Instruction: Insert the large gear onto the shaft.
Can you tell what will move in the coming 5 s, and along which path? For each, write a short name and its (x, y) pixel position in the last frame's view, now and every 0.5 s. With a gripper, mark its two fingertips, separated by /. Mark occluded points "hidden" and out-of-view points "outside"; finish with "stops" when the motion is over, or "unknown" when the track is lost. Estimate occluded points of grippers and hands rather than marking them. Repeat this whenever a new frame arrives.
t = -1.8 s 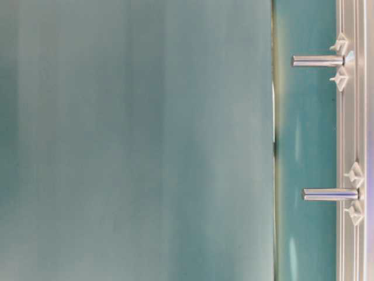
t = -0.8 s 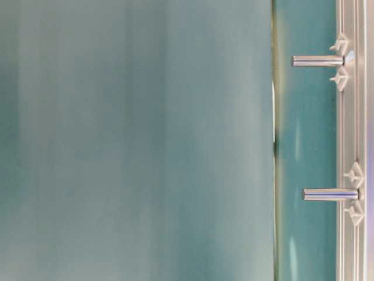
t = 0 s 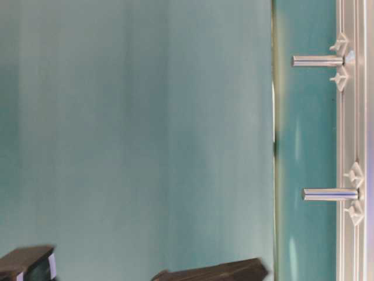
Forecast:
black robot gripper: (265, 268)/(263, 266) (335, 247)/(332, 246) outside outside outside outside outside outside outside outside outside

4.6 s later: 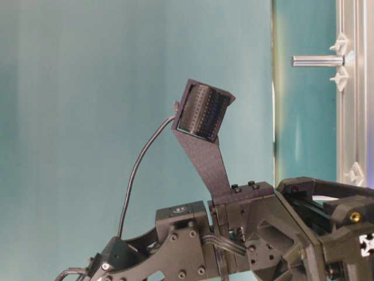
large blue gear: hidden hidden hidden hidden hidden hidden hidden hidden hidden (372, 190) (316, 179)

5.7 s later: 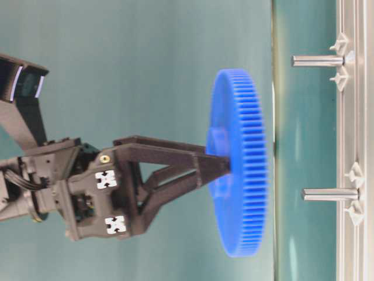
large blue gear: (238, 163) (221, 130) (239, 88) (269, 70) (285, 63) (294, 58) (295, 56) (295, 56) (294, 57) (312, 59) (334, 61)
black robot gripper: (229, 165)/(223, 160) (214, 132)/(210, 130) (233, 88)/(228, 90) (264, 70)/(257, 73) (281, 63)/(273, 66) (292, 57)/(282, 60) (292, 53)/(282, 57) (292, 53)/(282, 57) (291, 53)/(281, 57) (288, 50)/(277, 54) (285, 47)/(273, 52)

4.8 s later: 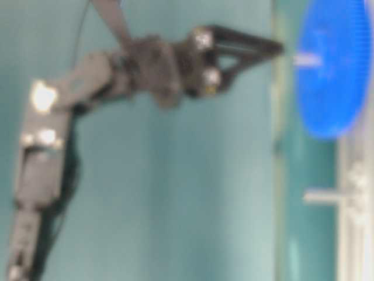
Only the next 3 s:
black robot gripper: (284, 47)/(273, 52) (286, 47)/(272, 52) (271, 40)/(260, 45) (256, 32)/(247, 39) (221, 56)/(212, 63) (194, 91)/(189, 99) (176, 128)/(177, 138)

